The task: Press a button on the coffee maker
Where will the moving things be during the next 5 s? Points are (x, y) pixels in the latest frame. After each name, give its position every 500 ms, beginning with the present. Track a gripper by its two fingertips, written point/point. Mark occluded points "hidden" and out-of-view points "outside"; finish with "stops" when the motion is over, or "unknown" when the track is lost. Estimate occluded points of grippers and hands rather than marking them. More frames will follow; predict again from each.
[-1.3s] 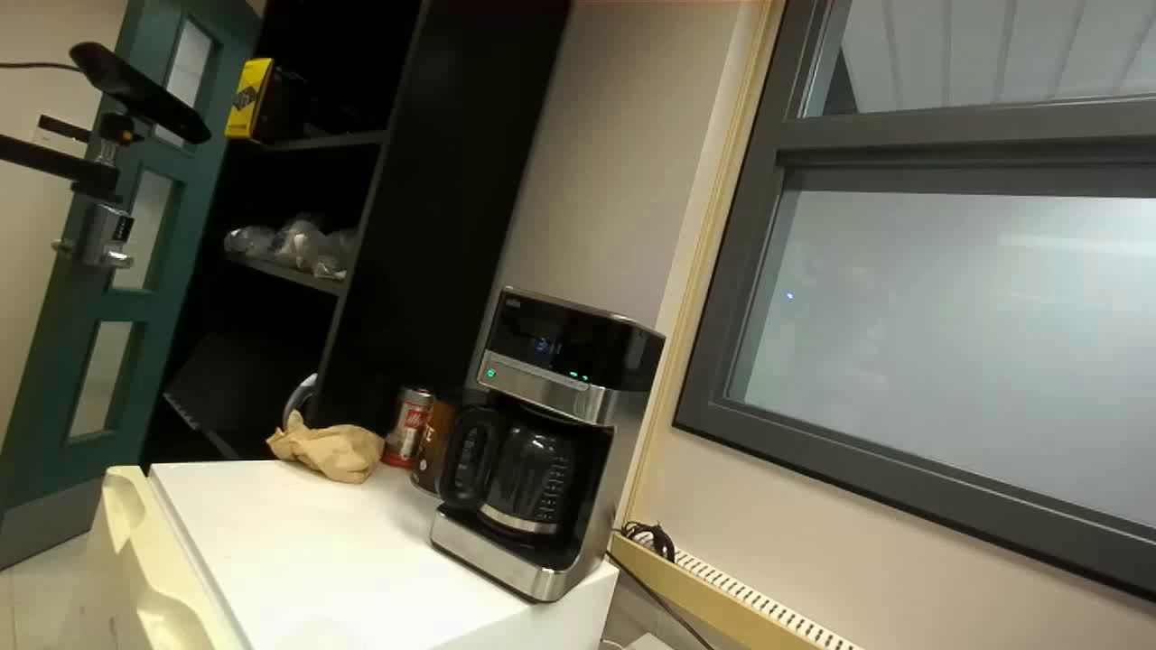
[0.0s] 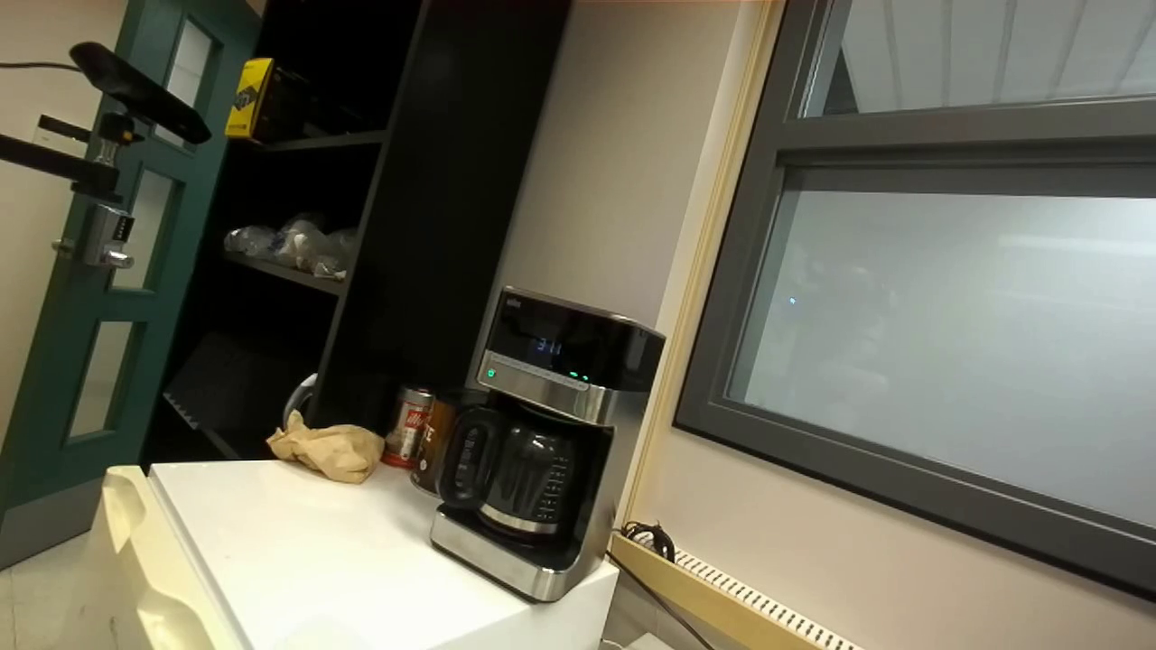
gripper: outside (249, 7)/(201, 88) (402, 156)/(319, 215) (525, 257)/(434, 305) (547, 335)/(506, 357) (551, 361)/(550, 362) (567, 384)/(566, 385) (574, 391)/(573, 392) (577, 392)/(577, 393) (566, 398)/(565, 399) (541, 409)/(540, 410)

